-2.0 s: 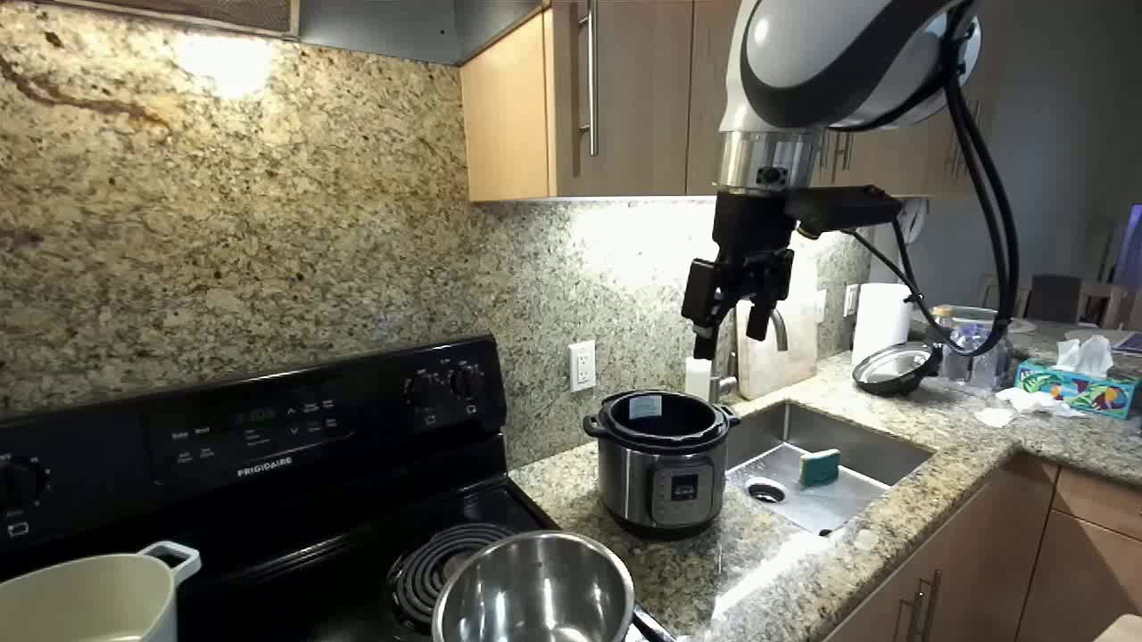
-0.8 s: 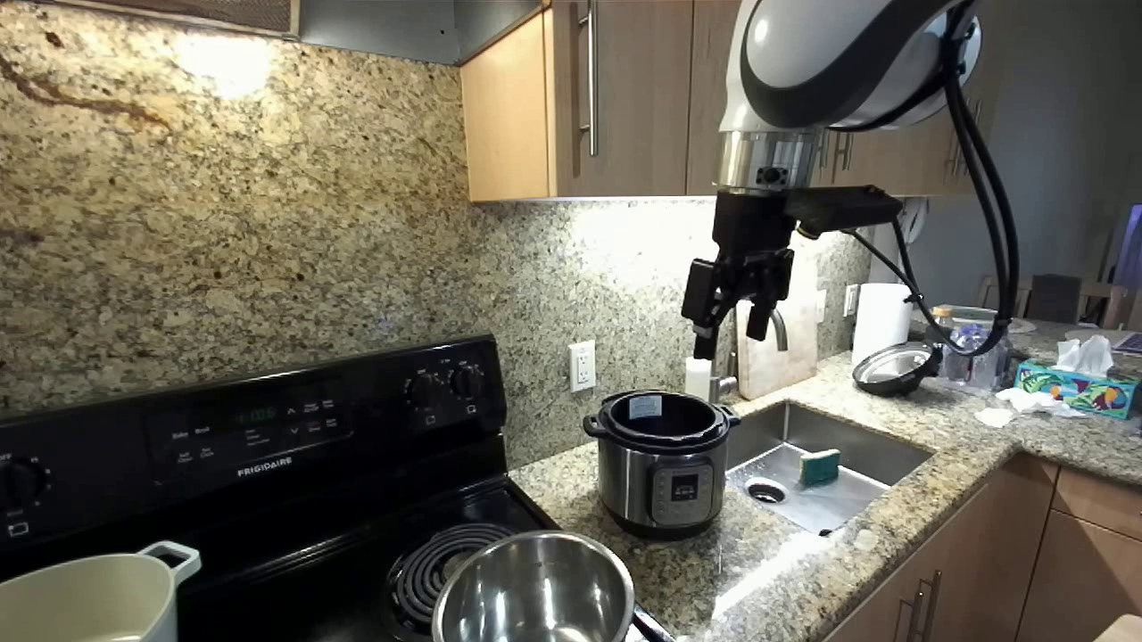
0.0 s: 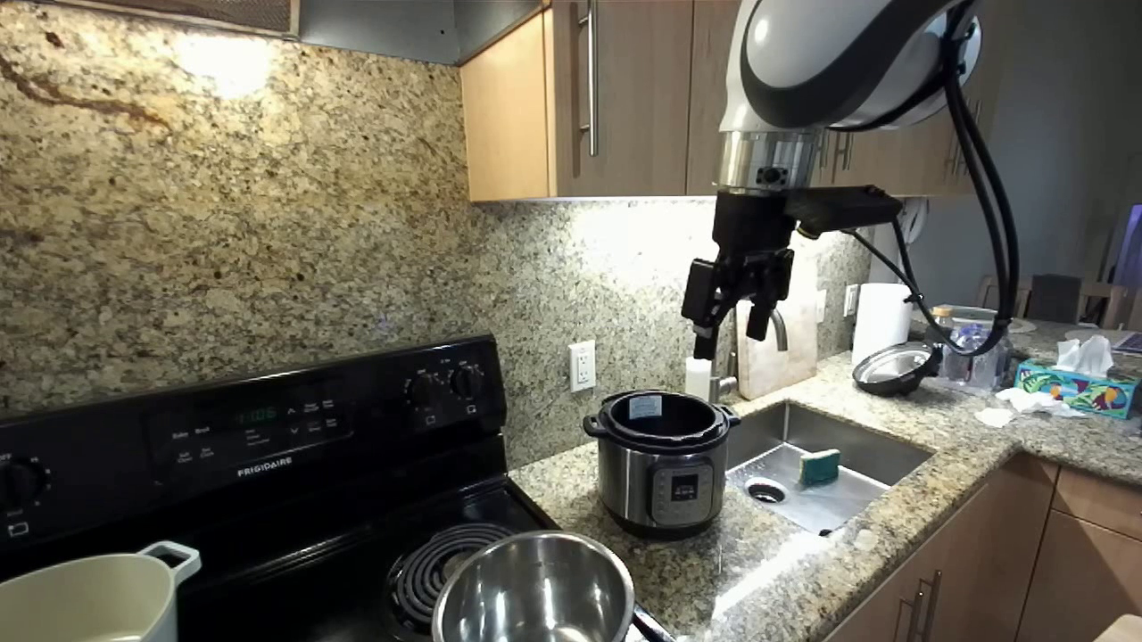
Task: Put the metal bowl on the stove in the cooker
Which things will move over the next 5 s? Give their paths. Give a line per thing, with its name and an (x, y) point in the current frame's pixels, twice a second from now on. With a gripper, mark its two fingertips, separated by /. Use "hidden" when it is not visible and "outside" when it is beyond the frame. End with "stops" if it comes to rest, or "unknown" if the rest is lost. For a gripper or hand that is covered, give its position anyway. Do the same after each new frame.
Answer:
gripper: (755, 339)/(707, 357) (741, 355)/(690, 368) (714, 390)/(659, 395) (672, 411)/(616, 415) (652, 469)/(592, 478) (648, 472)/(588, 480) (642, 502)/(580, 514) (615, 528)/(550, 532) (621, 534)/(557, 539) (628, 551)/(568, 567) (607, 572)/(569, 583)

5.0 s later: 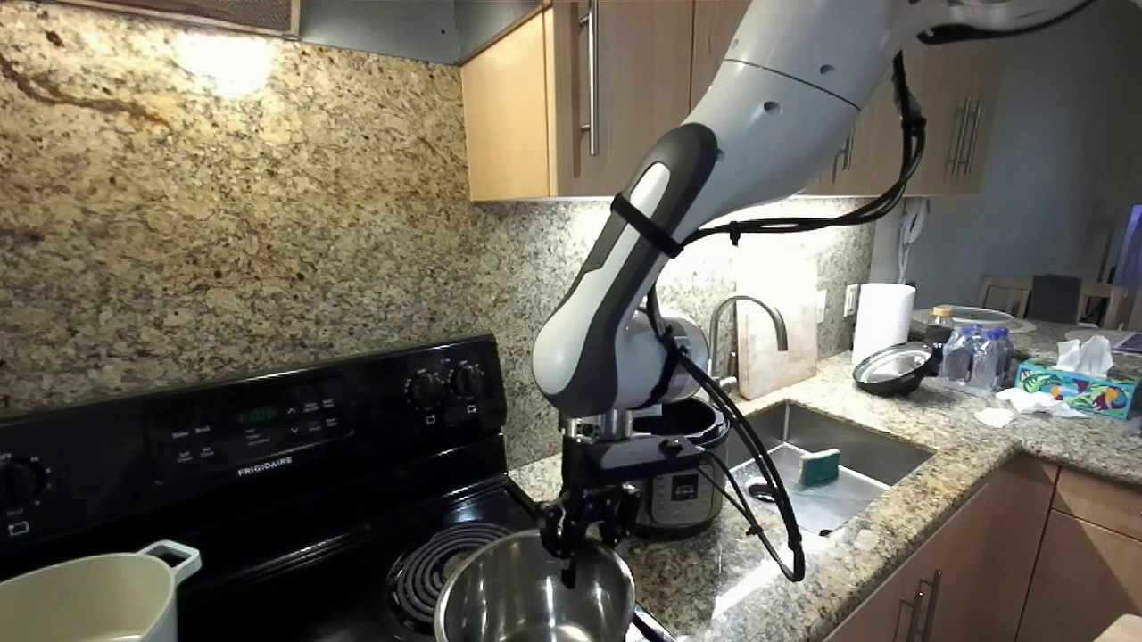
stainless steel bowl: (534, 617) (505, 611) (493, 607) (495, 589) (511, 543) (542, 485) (592, 442) (597, 426) (612, 410) (637, 388) (661, 381)
gripper: (607, 572)/(569, 583) (585, 584)/(576, 586) (566, 589)/(562, 590) (572, 578)/(568, 578) (586, 534)/(582, 534) (612, 479)/(608, 478) (659, 458)/(655, 456) (664, 442)/(660, 440) (671, 435)/(668, 433) (693, 411)/(691, 408) (699, 407)/(697, 405)

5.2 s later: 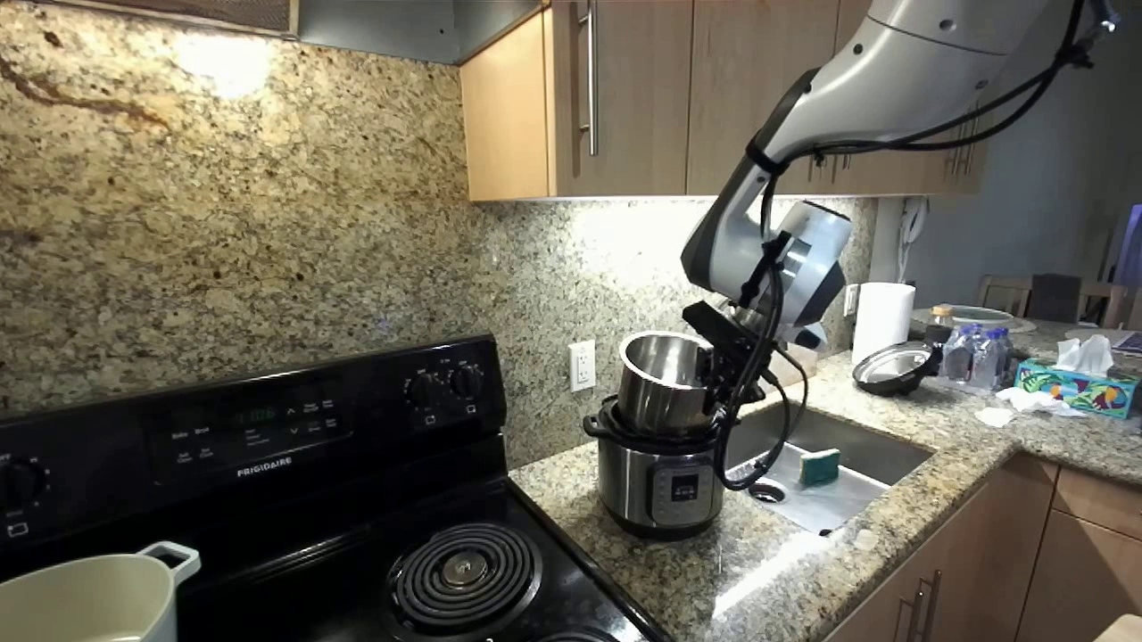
stainless steel bowl: (669, 385) (665, 395) (660, 408) (659, 421) (658, 433) stops
gripper: (707, 414)/(705, 411) (703, 422)/(701, 420) (700, 430)/(697, 428) (699, 429)/(696, 427) (703, 429)/(687, 416) (710, 425)/(676, 399) (733, 431)/(686, 405) (754, 429)/(696, 414) (769, 423)/(709, 427) (782, 416)/(728, 436) (796, 440)/(750, 464)

